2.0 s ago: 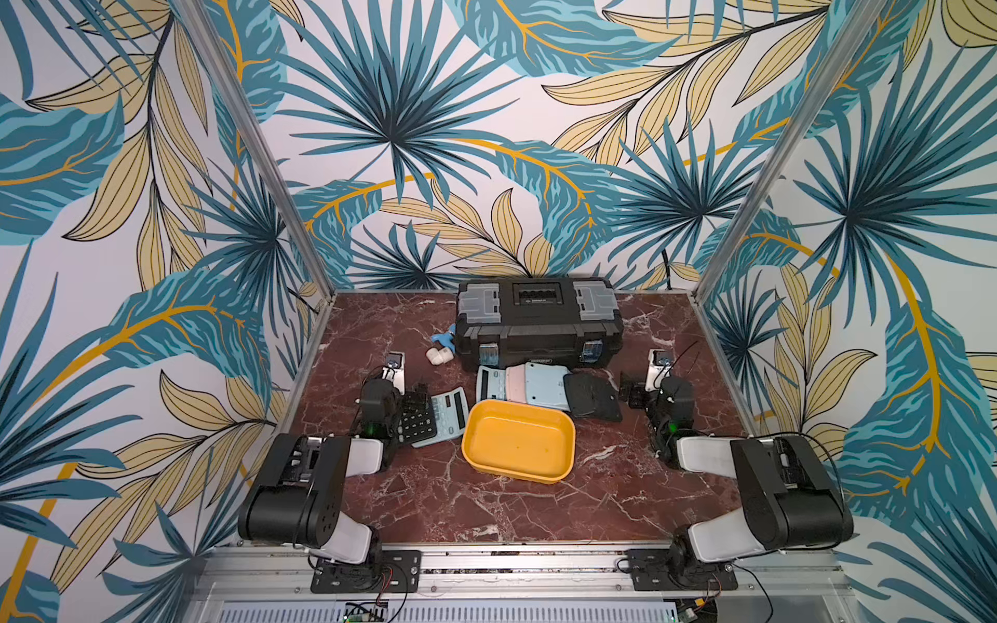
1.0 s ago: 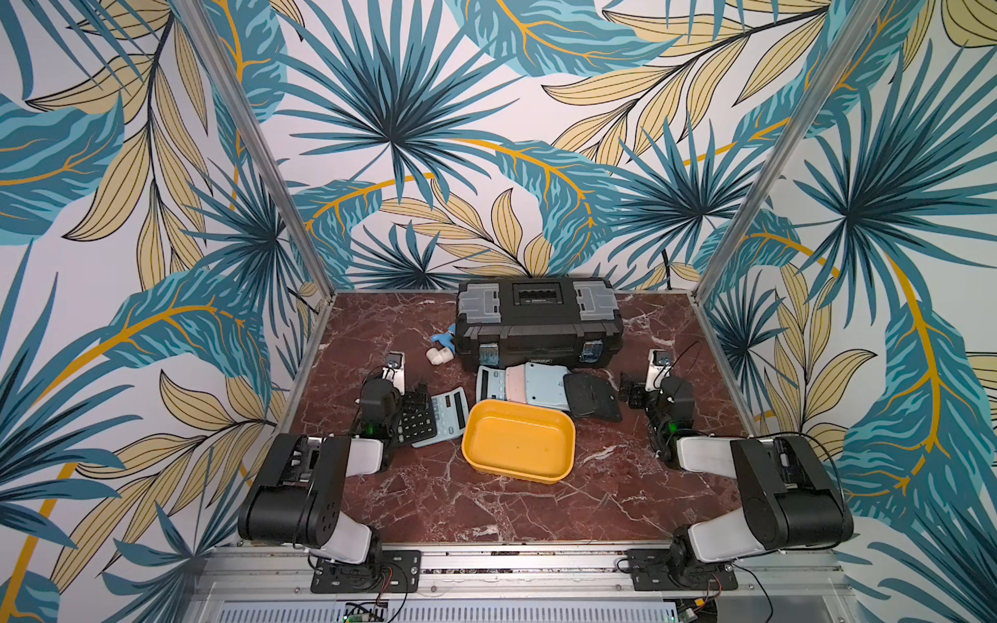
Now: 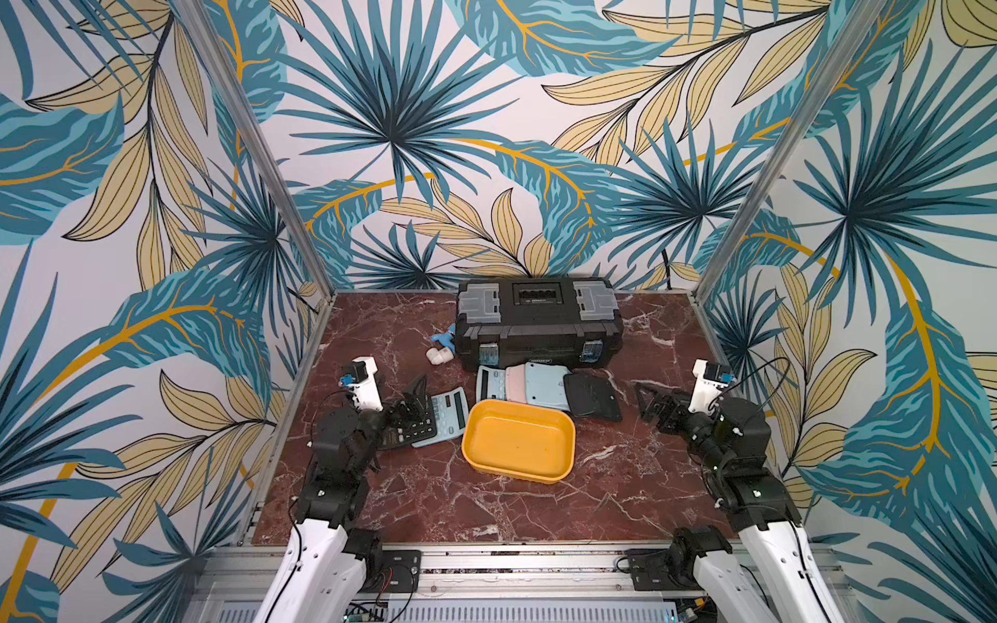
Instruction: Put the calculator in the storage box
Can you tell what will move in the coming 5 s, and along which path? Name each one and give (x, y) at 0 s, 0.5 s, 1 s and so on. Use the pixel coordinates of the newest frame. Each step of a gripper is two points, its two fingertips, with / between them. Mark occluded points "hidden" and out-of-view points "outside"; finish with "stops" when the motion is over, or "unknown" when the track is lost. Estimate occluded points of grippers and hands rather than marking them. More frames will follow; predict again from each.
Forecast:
black calculator: (405, 421) (405, 421) (405, 421) (405, 421) (406, 420) (412, 416) (416, 413) (421, 410) (472, 411) (506, 414) (511, 408)
left gripper: (425, 375)/(425, 403) (421, 396)/(419, 419) (397, 407)/(399, 429) (388, 412)/(391, 432) (390, 411)/(392, 426) (394, 411)/(394, 419) (391, 408)/(391, 416) (391, 407)/(391, 414) (441, 399)/(441, 407) (474, 397)/(474, 404) (482, 387)/(482, 396)
right gripper: (636, 385)/(640, 407) (623, 411)/(629, 430) (601, 419)/(609, 435) (580, 433)/(589, 446) (569, 439)/(576, 450) (569, 439)/(575, 447) (569, 439)/(575, 447) (564, 433)/(572, 447) (539, 431)/(555, 445) (540, 416)/(544, 434) (543, 414)/(547, 431)

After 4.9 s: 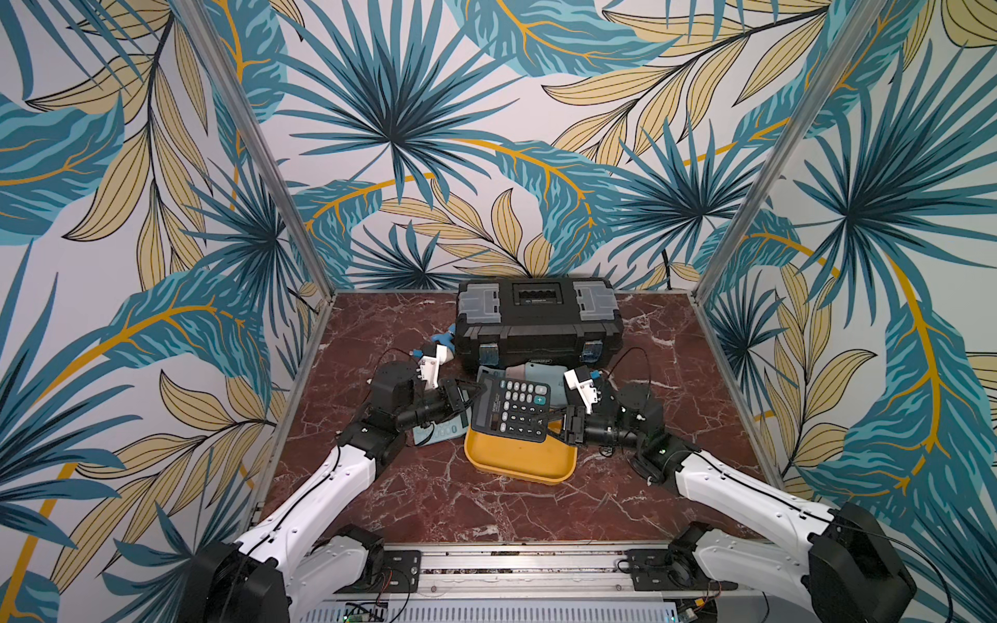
black calculator: (511, 408) (512, 408) (518, 415) (529, 431) (531, 442) (521, 442) (513, 442) (516, 445) (519, 447) (521, 449) (525, 454)
left gripper: (481, 388)/(481, 396) (486, 384)/(482, 397) (485, 384)/(481, 402) (474, 390)/(474, 408) (472, 396)/(471, 416) (482, 402)/(475, 422) (488, 405)/(477, 424) (489, 411)/(478, 429) (492, 415)/(479, 434) (487, 416)/(477, 434) (476, 415)/(471, 434)
right gripper: (542, 413)/(547, 431) (545, 417)/(548, 429) (551, 426)/(552, 434) (554, 441)/(554, 447) (553, 448)/(555, 454) (544, 440)/(545, 448) (537, 435)/(539, 444) (536, 436)/(539, 449) stops

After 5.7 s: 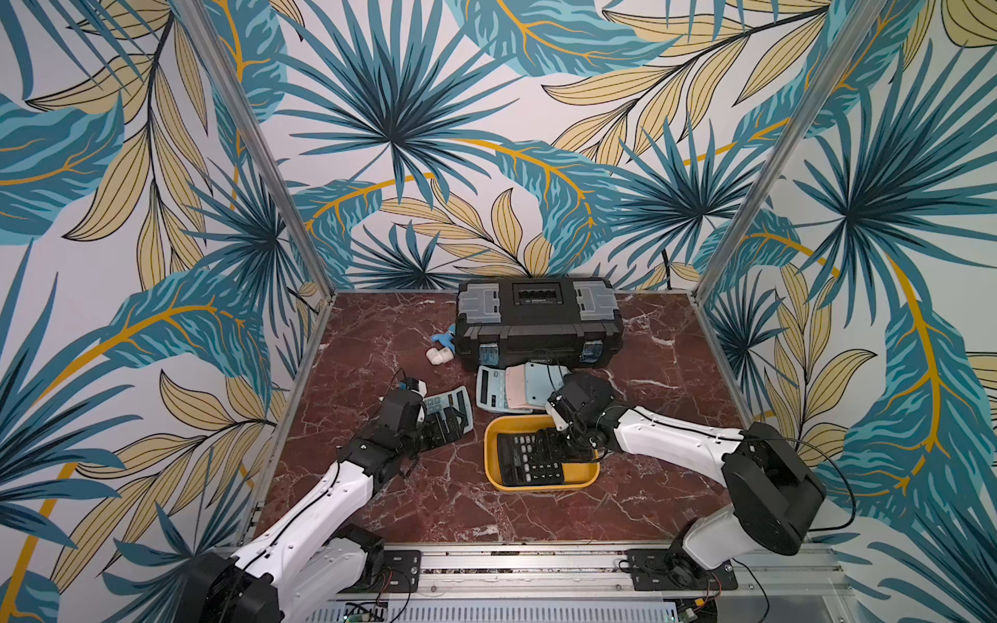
light blue calculator: (441, 417) (441, 417) (441, 417) (441, 417) (441, 417) (439, 417) (439, 416) (457, 417) (507, 426) (552, 443) (556, 451)
left gripper: (461, 414)/(461, 433) (445, 407)/(446, 424) (431, 399)/(432, 416) (431, 396)/(431, 411) (434, 397)/(433, 410) (435, 396)/(433, 408) (435, 391)/(432, 405) (429, 380)/(427, 397) (454, 393)/(451, 412) (471, 404)/(467, 422) (475, 405)/(469, 424)
right gripper: (536, 436)/(542, 453) (519, 423)/(526, 438) (497, 410)/(506, 422) (470, 400)/(477, 413) (457, 400)/(462, 413) (455, 404)/(459, 414) (459, 406)/(461, 414) (478, 412)/(480, 418) (528, 423)/(529, 429) (572, 440)/(574, 446) (577, 445)/(578, 451)

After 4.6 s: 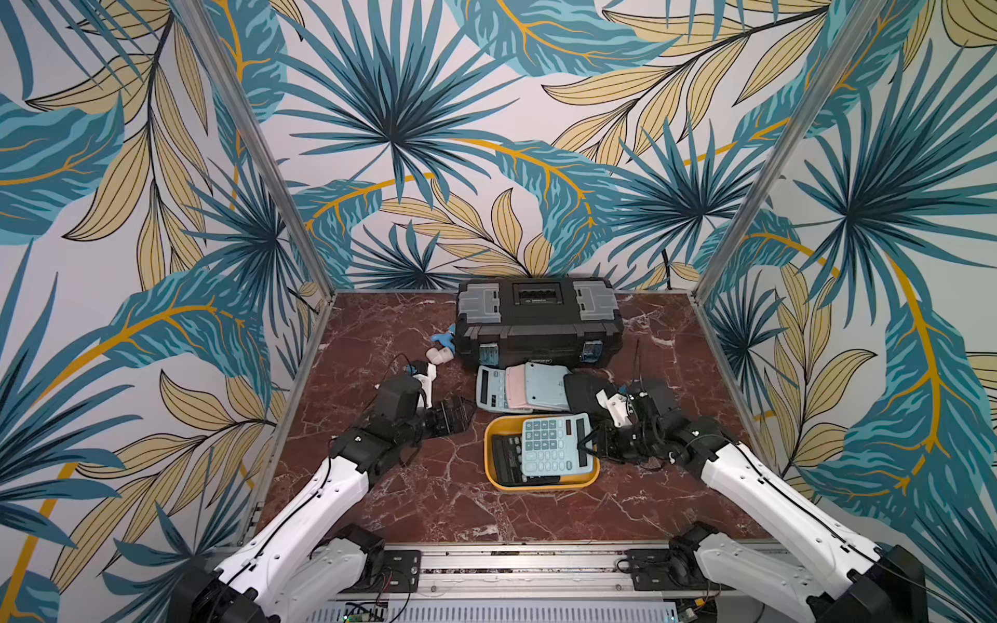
left gripper: (474, 405)/(469, 424) (475, 405)/(469, 424) (476, 405)/(470, 424) (479, 402)/(474, 419) (483, 399)/(478, 414) (487, 395)/(482, 408) (488, 391)/(483, 404) (487, 390)/(483, 401) stops

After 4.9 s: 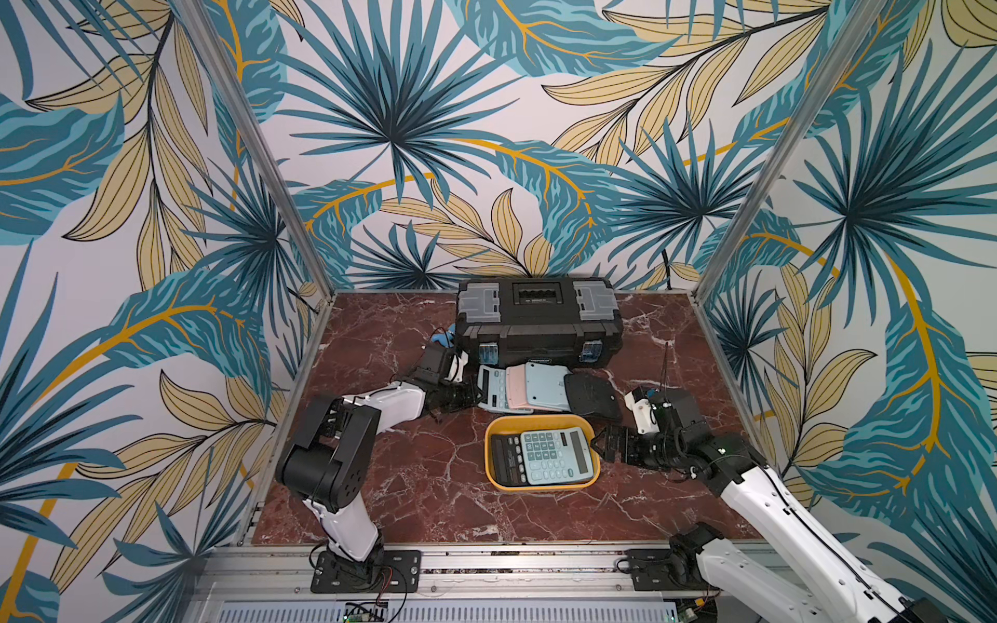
light blue calculator: (505, 389) (488, 387) (484, 385) (499, 389) (513, 393) (521, 395) (526, 395) (528, 397) (530, 397) (531, 402) (534, 419)
left gripper: (483, 389)/(481, 396) (468, 387)/(467, 393) (465, 388)/(464, 394) (476, 395)/(475, 401) (486, 402)/(486, 408) (492, 404)/(492, 410) (496, 405)/(496, 411) (500, 406)/(500, 413) (501, 405)/(500, 413) (506, 402)/(497, 420) (483, 403)/(477, 425)
right gripper: (589, 436)/(594, 450) (588, 436)/(593, 450) (583, 429)/(588, 444) (574, 416)/(580, 431) (565, 404)/(572, 419) (560, 398)/(567, 413) (557, 395)/(563, 410) (556, 394)/(558, 402) (556, 394)/(558, 400) (558, 398)/(559, 405) (559, 412)/(561, 418)

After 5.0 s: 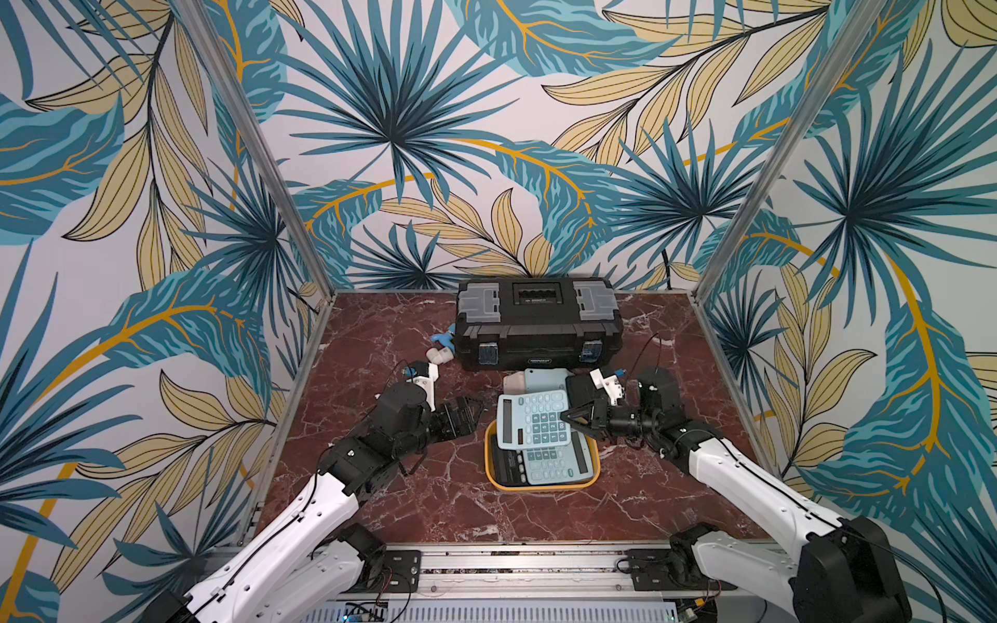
light blue calculator: (534, 421) (531, 430) (527, 435) (528, 440) (526, 449) stops
left gripper: (481, 403)/(475, 425) (483, 403)/(475, 425) (483, 403)/(477, 425) (484, 404)/(477, 426) (484, 405)/(477, 427) (484, 405)/(477, 427) (484, 405)/(477, 427) (488, 406)/(480, 427) (500, 403)/(492, 423) (513, 395)/(505, 414) (514, 391)/(506, 411)
right gripper: (559, 413)/(561, 419) (554, 422)/(555, 428) (550, 425)/(551, 431) (551, 432)/(552, 438) (548, 440)/(550, 446) (547, 442)/(549, 448) (550, 441)/(554, 451) (554, 433)/(561, 446) (566, 414)/(577, 428) (592, 402)/(599, 416) (604, 407)/(608, 424)

